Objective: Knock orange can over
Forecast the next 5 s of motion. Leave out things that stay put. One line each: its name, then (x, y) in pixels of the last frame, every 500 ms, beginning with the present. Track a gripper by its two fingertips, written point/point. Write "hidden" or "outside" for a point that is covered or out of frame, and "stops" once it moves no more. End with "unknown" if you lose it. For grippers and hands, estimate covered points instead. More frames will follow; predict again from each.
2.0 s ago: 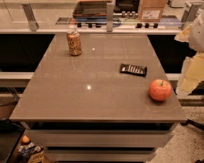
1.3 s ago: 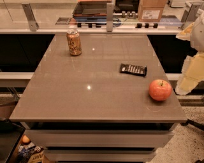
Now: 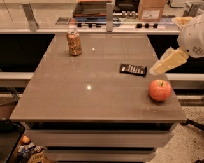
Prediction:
robot gripper: (152, 72)/(173, 20) (144, 63)/(170, 15) (135, 57)/(164, 15) (131, 57)/(160, 16) (120, 58)/(149, 20) (106, 59)/(134, 25) (92, 59)/(117, 28) (85, 56)/(109, 28) (81, 53)/(106, 29) (78, 51)/(102, 28) (73, 49)/(99, 27)

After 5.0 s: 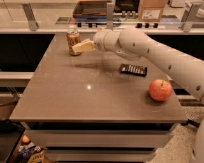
orange can: (74, 43) (74, 43) (74, 43) (74, 43) (74, 43) (73, 43) (72, 43) (72, 42) (73, 39) (76, 37) (80, 39)
robot gripper: (73, 49)/(99, 27) (69, 48)/(95, 28) (63, 48)/(88, 31) (63, 46)/(85, 31) (64, 43)/(79, 32) (65, 41)/(75, 33) (64, 41)/(74, 34) (64, 40)/(74, 33) (65, 37)/(75, 31) (67, 36)/(77, 29) (71, 38)/(80, 31)

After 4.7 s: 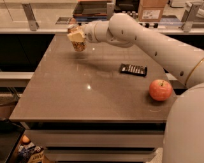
orange can: (77, 38) (82, 40) (86, 42) (88, 42) (88, 44) (87, 45) (86, 47) (83, 48) stops
robot gripper: (68, 36)/(77, 30) (73, 39)/(81, 32) (77, 41)/(85, 34) (78, 42)/(86, 35) (78, 45)/(86, 37) (78, 48)/(85, 39) (77, 51)/(84, 42) (74, 53)/(82, 44) (74, 53)/(82, 44) (73, 55)/(82, 44) (69, 60)/(84, 41)

